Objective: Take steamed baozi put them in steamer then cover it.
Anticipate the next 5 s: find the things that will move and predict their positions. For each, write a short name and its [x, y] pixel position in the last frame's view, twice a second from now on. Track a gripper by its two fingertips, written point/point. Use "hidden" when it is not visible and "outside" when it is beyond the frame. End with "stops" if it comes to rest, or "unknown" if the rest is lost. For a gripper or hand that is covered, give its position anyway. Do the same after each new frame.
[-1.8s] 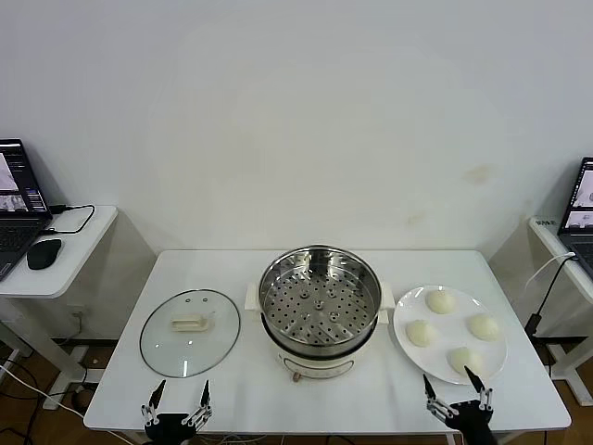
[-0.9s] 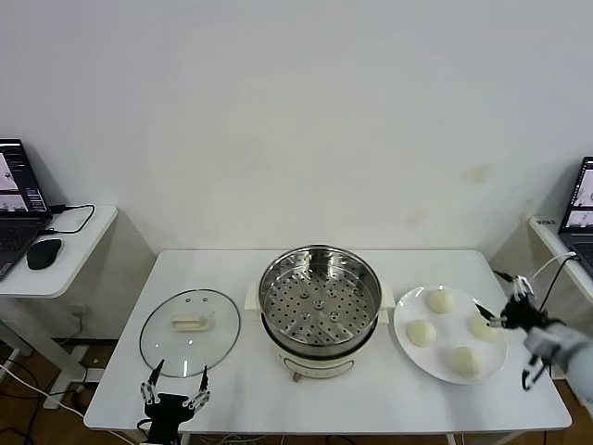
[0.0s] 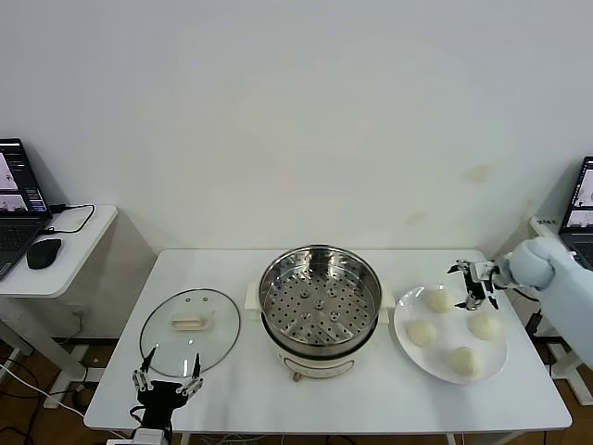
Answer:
white baozi: [441, 301] [441, 301] [441, 301] [437, 277] [433, 253] [422, 236] [384, 247] [346, 258] [315, 268] [313, 274] [313, 274]
robot's left gripper: [156, 347]/[199, 352] [155, 345]/[197, 351] [155, 345]/[197, 351] [155, 344]/[197, 350] [158, 344]/[200, 350] [159, 342]/[201, 347] [148, 343]/[191, 343] [144, 342]/[187, 341] [145, 341]/[188, 340] [144, 338]/[188, 338] [150, 334]/[193, 336]
robot's right gripper: [447, 278]/[454, 309] [443, 284]/[451, 313] [441, 287]/[447, 312] [441, 289]/[446, 309] [447, 255]/[453, 277] [382, 204]/[390, 228] [313, 232]/[330, 253] [305, 254]/[327, 267] [305, 269]/[329, 278] [309, 247]/[338, 265] [392, 238]/[412, 271]

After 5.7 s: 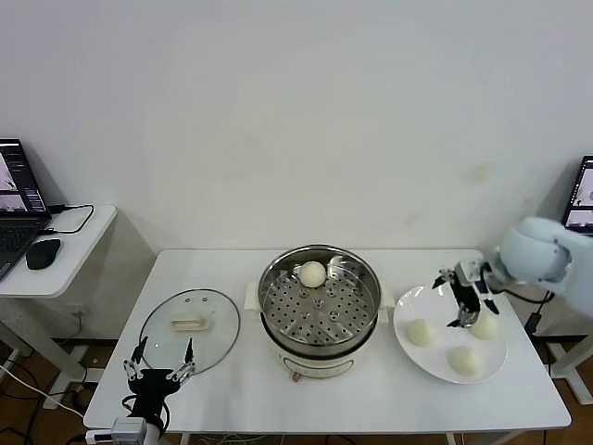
white baozi: [421, 333] [421, 333] [421, 333] [420, 331] [427, 309] [396, 250] [331, 260] [296, 290] [289, 299] stops
robot's left gripper: [148, 336]/[192, 338] [144, 338]/[187, 339] [142, 338]/[186, 339] [144, 337]/[187, 338] [149, 335]/[192, 337] [148, 332]/[191, 333] [139, 330]/[183, 330] [137, 332]/[181, 332] [138, 332]/[181, 332] [140, 328]/[183, 329] [145, 330]/[188, 332]
robot's right gripper: [438, 298]/[449, 334] [435, 315]/[444, 348] [422, 316]/[429, 346] [420, 320]/[425, 343] [427, 283]/[433, 307] [376, 234]/[381, 262] [309, 255]/[313, 281] [293, 284]/[295, 310] [292, 283]/[293, 314] [311, 265]/[315, 300] [400, 268]/[410, 305]

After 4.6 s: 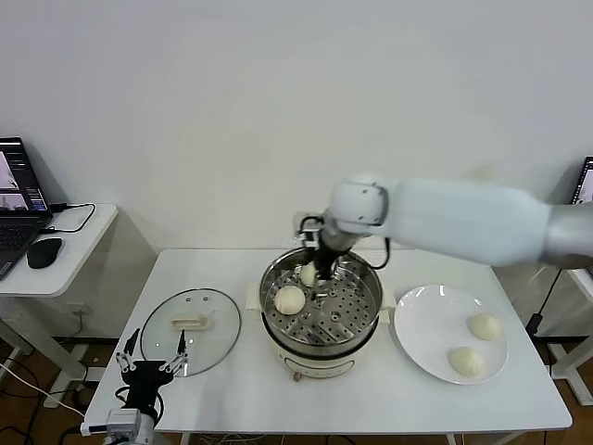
white baozi: [465, 361] [465, 361] [465, 361] [465, 361] [465, 361] [463, 355] [448, 306] [381, 242] [328, 282] [317, 301] [316, 314]
robot's left gripper: [141, 328]/[185, 329] [144, 330]/[188, 333] [142, 333]/[186, 335] [137, 334]/[181, 336] [134, 336]/[178, 337] [136, 335]/[180, 336] [137, 332]/[181, 334] [133, 330]/[177, 331] [125, 331]/[170, 330] stops
robot's right gripper: [325, 262]/[330, 297] [416, 275]/[427, 312] [467, 324]/[480, 362] [476, 342]/[488, 378] [464, 344]/[473, 374] [463, 343]/[470, 366] [447, 275]/[451, 298] [364, 236]/[373, 260] [312, 280]/[332, 299] [306, 308]/[331, 318] [306, 318]/[335, 325]

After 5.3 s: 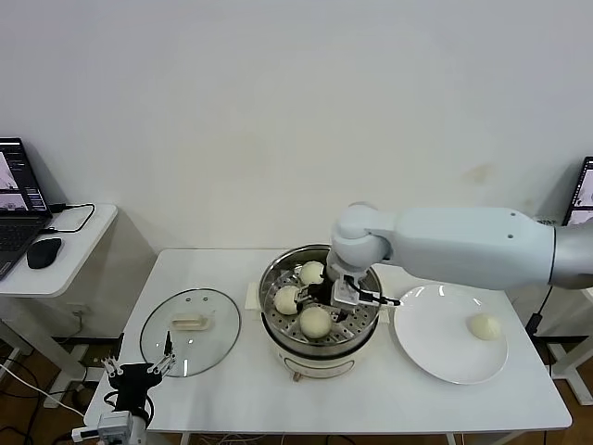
white baozi: [484, 326] [484, 326] [484, 326] [484, 326] [484, 326] [483, 326] [483, 320] [466, 289] [409, 254] [362, 260] [356, 271]
robot's left gripper: [124, 332]/[170, 330] [128, 325]/[173, 325] [135, 324]/[180, 326] [137, 327]/[181, 329] [135, 328]/[179, 330] [136, 330]/[179, 332] [135, 331]/[178, 332] [137, 328]/[180, 330] [141, 325]/[184, 328] [135, 327]/[179, 329] [129, 328]/[174, 329]
robot's right gripper: [302, 310]/[339, 321] [366, 267]/[393, 297] [444, 281]/[458, 317] [485, 302]/[492, 337] [492, 308]/[496, 339] [487, 314]/[489, 340] [486, 314]/[488, 335] [470, 274]/[472, 297] [398, 235]/[399, 260] [352, 260]/[355, 285] [347, 279]/[350, 303]

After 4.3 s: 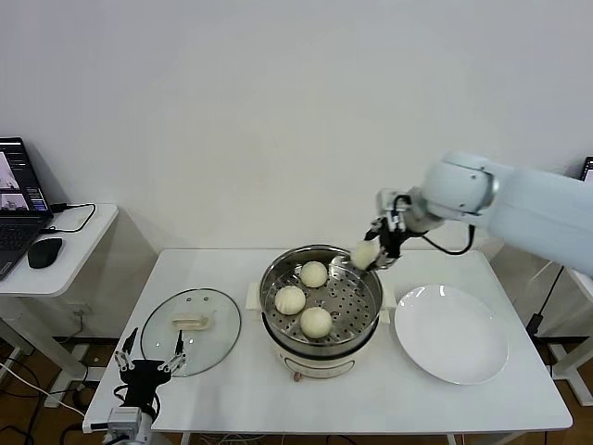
white baozi: [365, 255] [358, 267] [351, 278] [345, 290] stops
robot's left gripper: [138, 327]/[182, 329] [131, 329]/[175, 330] [131, 328]/[175, 329] [132, 325]/[176, 326] [138, 322]/[182, 324] [153, 326]/[195, 328] [148, 315]/[186, 330] [165, 316]/[182, 339] [179, 302]/[189, 324] [187, 290]/[194, 312] [185, 286]/[190, 304]
robot's right gripper: [364, 247]/[366, 273] [347, 273]/[349, 297] [345, 279]/[348, 304] [345, 263]/[348, 297] [351, 222]/[337, 258] [383, 205]/[350, 229] [535, 287]/[489, 289] [581, 337]/[530, 331] [584, 357]/[533, 348] [586, 365]/[534, 356] [578, 367]/[528, 358]

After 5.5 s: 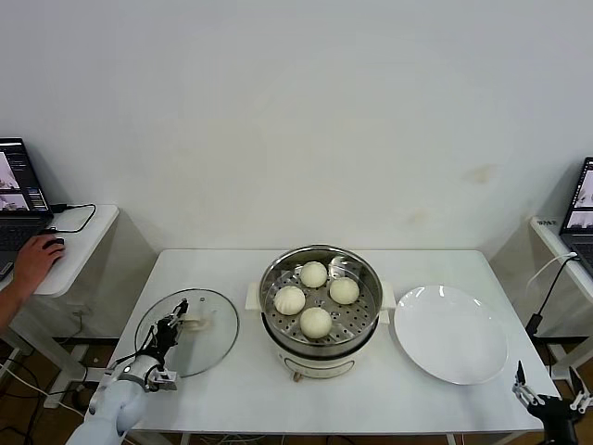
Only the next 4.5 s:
glass lid with cream handle: [187, 333] [165, 317] [164, 301] [212, 291] [274, 289] [307, 292] [316, 293] [321, 294] stops
robot's left gripper: [186, 297]/[188, 302] [171, 285]/[172, 287] [149, 256]/[150, 259] [205, 247]/[206, 250] [271, 248]/[272, 251] [314, 247]/[315, 249] [323, 249]/[324, 252] [322, 252]/[322, 255] [322, 250]/[322, 259] [313, 246]/[318, 273]
robot's right gripper: [572, 368]/[522, 360] [563, 364]/[514, 359] [548, 360]/[500, 357] [522, 359]/[477, 358] [506, 357]/[462, 357] [500, 358]/[458, 358] [499, 359]/[456, 360] stops

